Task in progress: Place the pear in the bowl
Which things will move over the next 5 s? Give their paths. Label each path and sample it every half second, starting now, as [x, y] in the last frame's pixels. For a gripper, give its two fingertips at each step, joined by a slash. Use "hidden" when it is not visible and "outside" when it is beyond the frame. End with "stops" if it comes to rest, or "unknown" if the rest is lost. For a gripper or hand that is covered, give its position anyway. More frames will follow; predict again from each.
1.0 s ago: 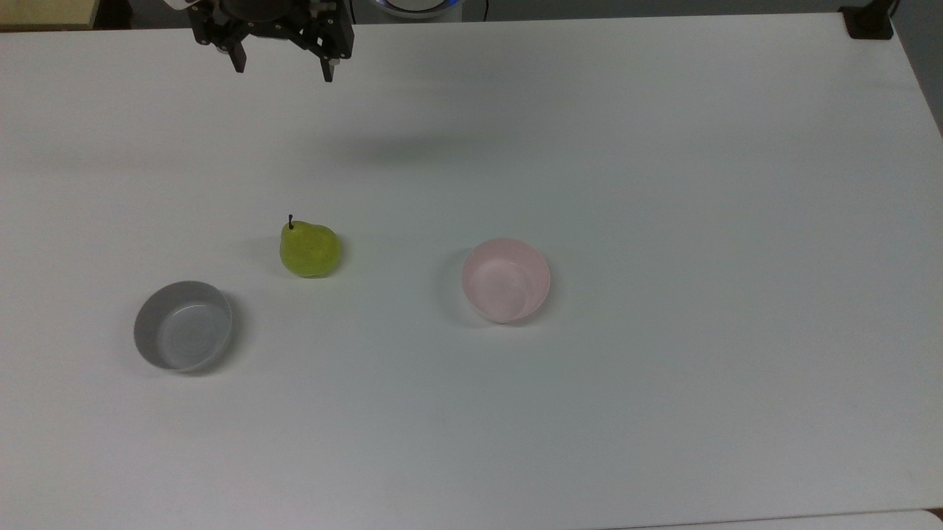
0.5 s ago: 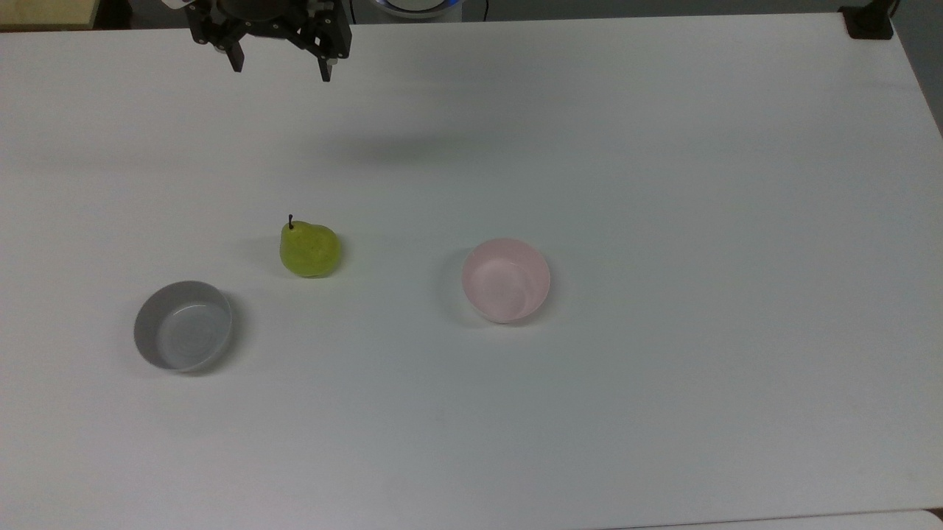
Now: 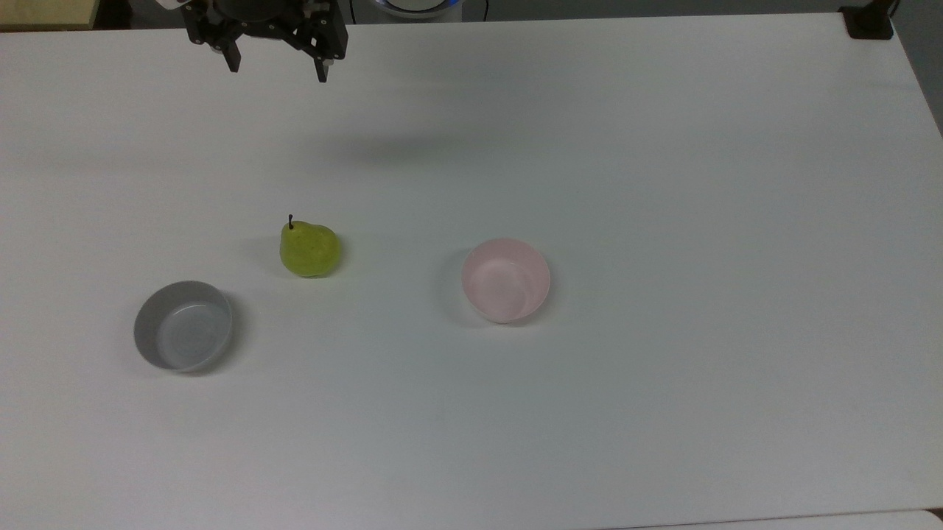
green pear: [309, 249] [309, 249] [309, 249] [309, 249] [307, 248] [288, 233] [284, 196] [399, 225] [490, 262] [501, 277] [505, 284]
gripper: [239, 66]/[319, 75] [242, 119]/[318, 126] [251, 201]/[322, 205] [275, 241]/[342, 242] [280, 247]/[337, 247] [257, 236]/[315, 238] [238, 186]/[303, 190] [383, 216]/[445, 213] [468, 260]/[526, 259] [474, 277]/[531, 276] [480, 269]/[550, 269]

